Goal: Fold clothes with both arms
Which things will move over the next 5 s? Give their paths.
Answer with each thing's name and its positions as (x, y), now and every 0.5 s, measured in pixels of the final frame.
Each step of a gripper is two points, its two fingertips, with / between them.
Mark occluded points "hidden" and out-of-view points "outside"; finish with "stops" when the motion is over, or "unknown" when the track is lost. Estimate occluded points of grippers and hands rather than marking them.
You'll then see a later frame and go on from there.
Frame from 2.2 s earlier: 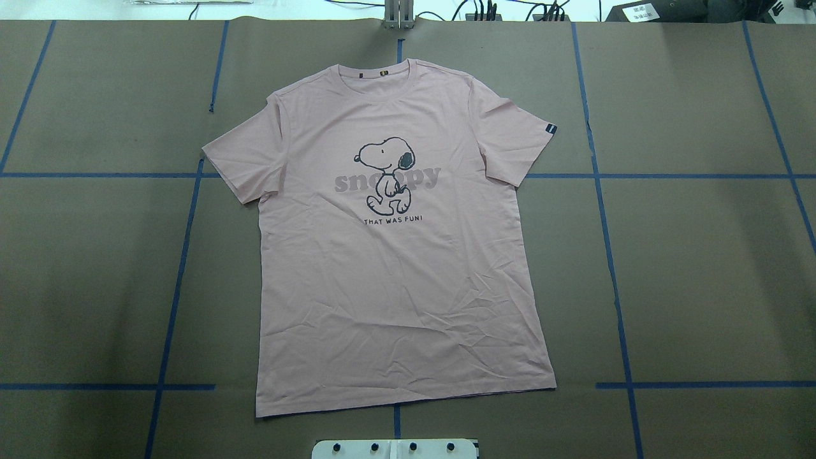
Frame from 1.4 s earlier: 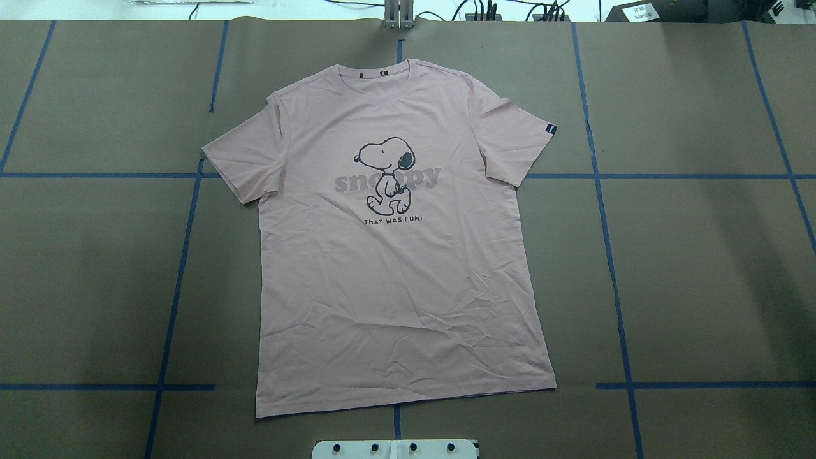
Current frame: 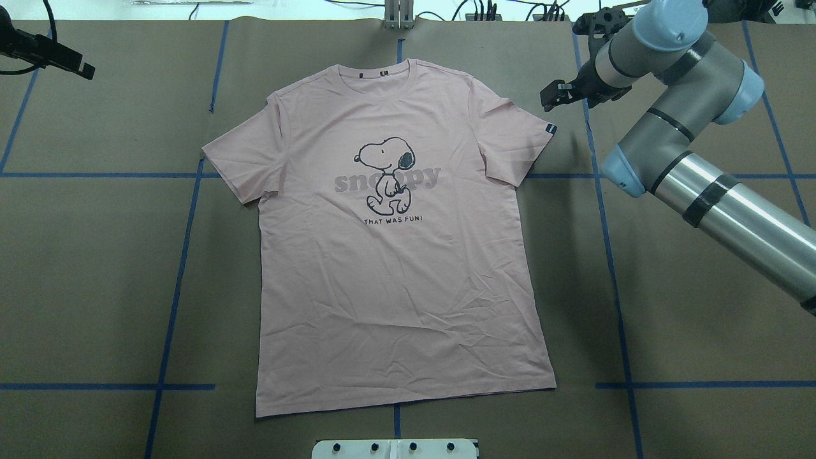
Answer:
robot's left gripper: (49, 63)/(91, 74) (50, 61)/(93, 72) (51, 61)/(93, 72) (51, 61)/(94, 72) (51, 58)/(94, 69) (50, 57)/(93, 68) (49, 55)/(92, 66) (52, 53)/(94, 64) (54, 51)/(97, 59) stops
robot's right gripper: (546, 108)/(587, 104) (533, 123)/(569, 118) (532, 129)/(563, 125) (540, 128)/(547, 127) (528, 116)/(529, 116) (470, 107)/(471, 107) (427, 110)/(428, 110) (412, 113)/(439, 110) (432, 123)/(474, 121) (463, 141)/(501, 143) (471, 148)/(496, 150)

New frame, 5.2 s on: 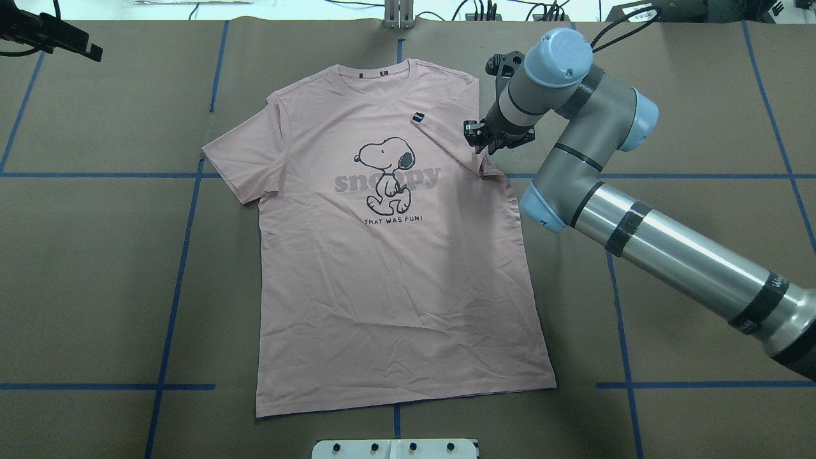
robot's left gripper: (55, 48)/(99, 55) (55, 47)/(99, 55) (55, 47)/(99, 55) (55, 47)/(99, 55) (55, 48)/(99, 56) (55, 48)/(99, 56) (55, 49)/(99, 56) (59, 50)/(103, 55) (121, 77)/(167, 77) (171, 117)/(214, 118) (188, 137)/(226, 139)
robot's right gripper: (475, 150)/(490, 151) (477, 152)/(483, 152) (472, 151)/(491, 152) (470, 152)/(498, 153) (479, 151)/(481, 151) (464, 153)/(465, 153) (444, 175)/(446, 175) (425, 173)/(455, 173) (435, 147)/(480, 149) (491, 122)/(540, 121) (516, 116)/(565, 116)

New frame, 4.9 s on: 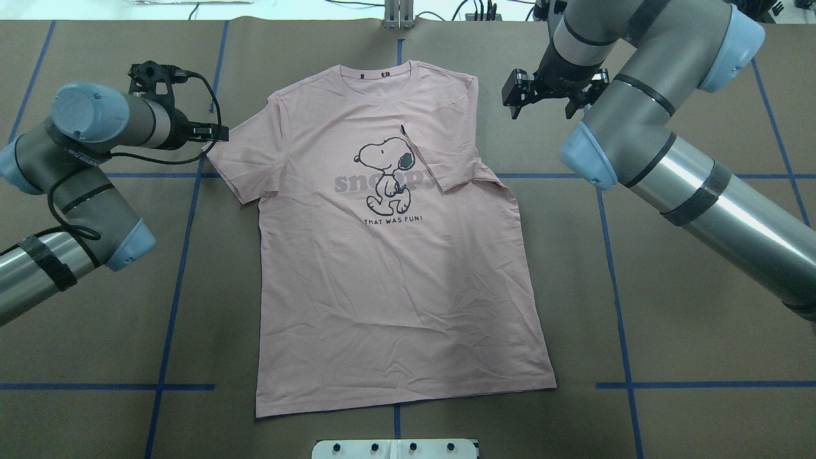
robot's left gripper: (185, 134)/(224, 136) (194, 145)/(231, 148) (204, 148)/(227, 150) (217, 148)/(218, 148) (261, 129)/(262, 129) (318, 128)/(319, 128) (328, 125)/(329, 125) (332, 130)/(346, 127) (331, 148)/(374, 138) (288, 209)/(336, 200) (256, 238)/(306, 230)
robot's right gripper: (514, 116)/(563, 115) (517, 117)/(567, 116) (517, 116)/(567, 115) (515, 115)/(565, 115) (516, 115)/(565, 115) (517, 116)/(567, 115) (520, 119)/(569, 118) (521, 123)/(570, 122) (523, 141)/(571, 143) (541, 227)/(588, 235) (528, 322)/(577, 330)

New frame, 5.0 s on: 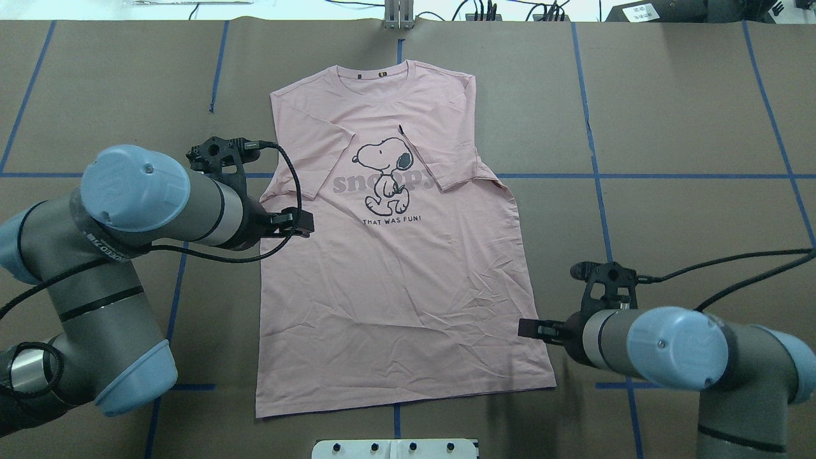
robot's left gripper: (256, 238)/(306, 230) (256, 241)/(307, 233) (258, 241)/(308, 233) (258, 242)/(308, 234) (259, 242)/(309, 234) (260, 244)/(310, 236) (279, 317)/(328, 301) (263, 421)/(314, 396) (253, 428)/(303, 403) (250, 427)/(298, 403) (250, 424)/(294, 402)
robot's right gripper: (527, 326)/(576, 334) (524, 366)/(573, 372) (526, 371)/(575, 376) (527, 374)/(574, 378) (540, 377)/(557, 379) (545, 377)/(546, 377) (541, 372)/(542, 372) stops

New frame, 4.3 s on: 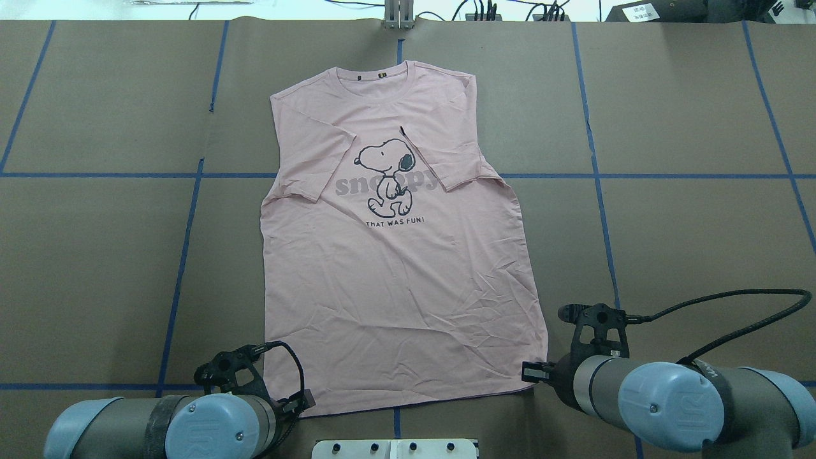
pink Snoopy T-shirt: (395, 251) (394, 252) (393, 252) (393, 252) (393, 252) (395, 257) (399, 301) (397, 307) (395, 265) (393, 237) (388, 221)
robot's left gripper: (250, 428)/(299, 404) (251, 425)/(295, 403) (257, 421)/(289, 405) (273, 409)/(277, 408) (277, 405)/(278, 404) (282, 407)/(284, 406) (256, 439)/(257, 439) (248, 418)/(250, 417) (245, 294)/(247, 294) (252, 220)/(254, 219) (252, 169)/(254, 168)
robot's right gripper: (539, 368)/(540, 368) (539, 367)/(540, 367) (539, 366)/(540, 366) (539, 364)/(540, 365) (540, 362)/(541, 362) (546, 376)/(547, 376) (576, 445)/(577, 445) (547, 401)/(548, 401) (520, 257)/(521, 257) (514, 190)/(515, 190) (508, 157)/(509, 157)

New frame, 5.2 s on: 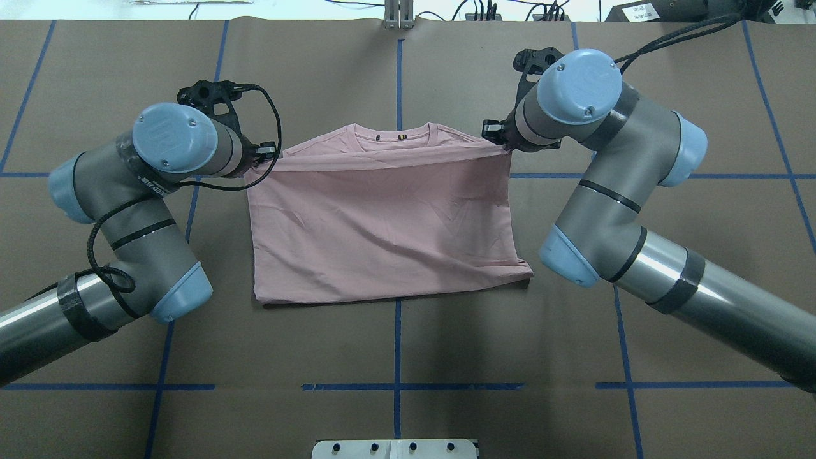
robot's left gripper: (253, 161)/(255, 161) (257, 150)/(259, 150) (259, 148)/(261, 148) (259, 148)/(269, 146) (248, 148)/(293, 139) (263, 152)/(309, 142) stops
robot's right gripper: (507, 146)/(508, 146) (501, 123)/(502, 123) (496, 116)/(497, 116) (490, 117)/(499, 119) (473, 125)/(514, 133) (494, 196)/(539, 208) (496, 252)/(542, 263) (499, 267)/(545, 277) (504, 272)/(537, 279) (513, 272)/(524, 275) (521, 275)/(522, 275)

